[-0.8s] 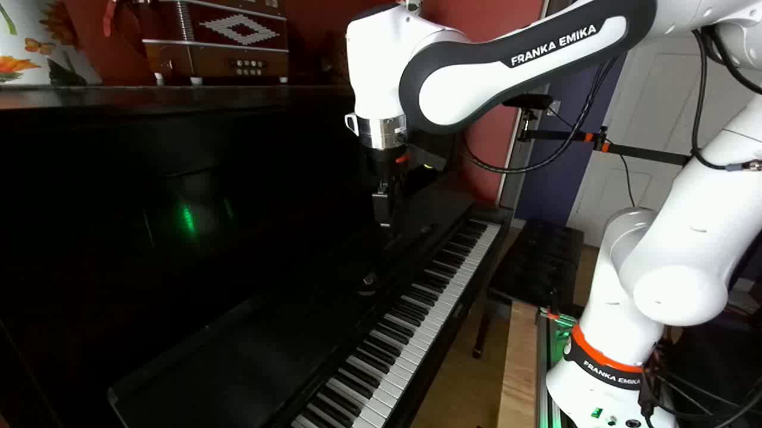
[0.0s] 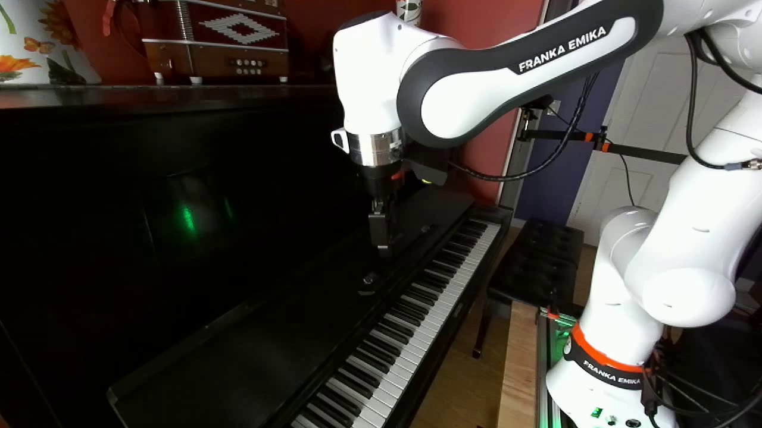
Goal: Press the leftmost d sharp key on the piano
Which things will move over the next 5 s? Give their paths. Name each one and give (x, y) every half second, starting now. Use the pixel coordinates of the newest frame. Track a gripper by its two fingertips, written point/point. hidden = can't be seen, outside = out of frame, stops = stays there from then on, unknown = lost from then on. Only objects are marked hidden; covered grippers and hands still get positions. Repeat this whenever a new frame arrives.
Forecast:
gripper: (391, 220)/(386, 251) (383, 278)/(392, 320) (382, 282)/(393, 324) (367, 327)/(375, 377) (370, 376)/outside (361, 377)/outside (331, 405)/outside (320, 419)/outside outside outside outside

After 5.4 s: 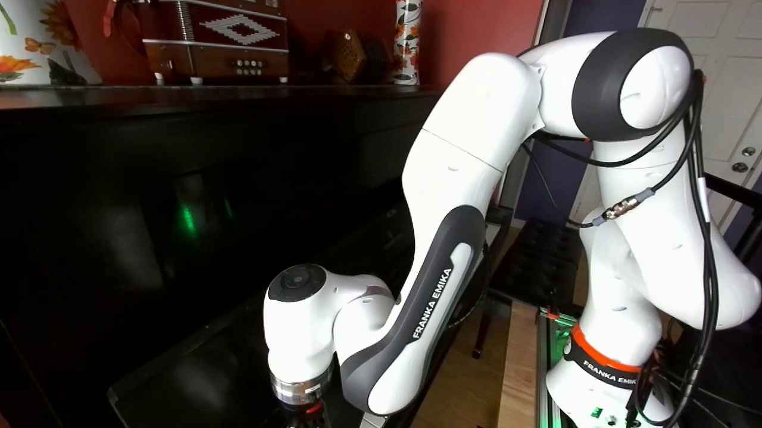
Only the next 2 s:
gripper: outside outside outside outside (304, 403)/outside

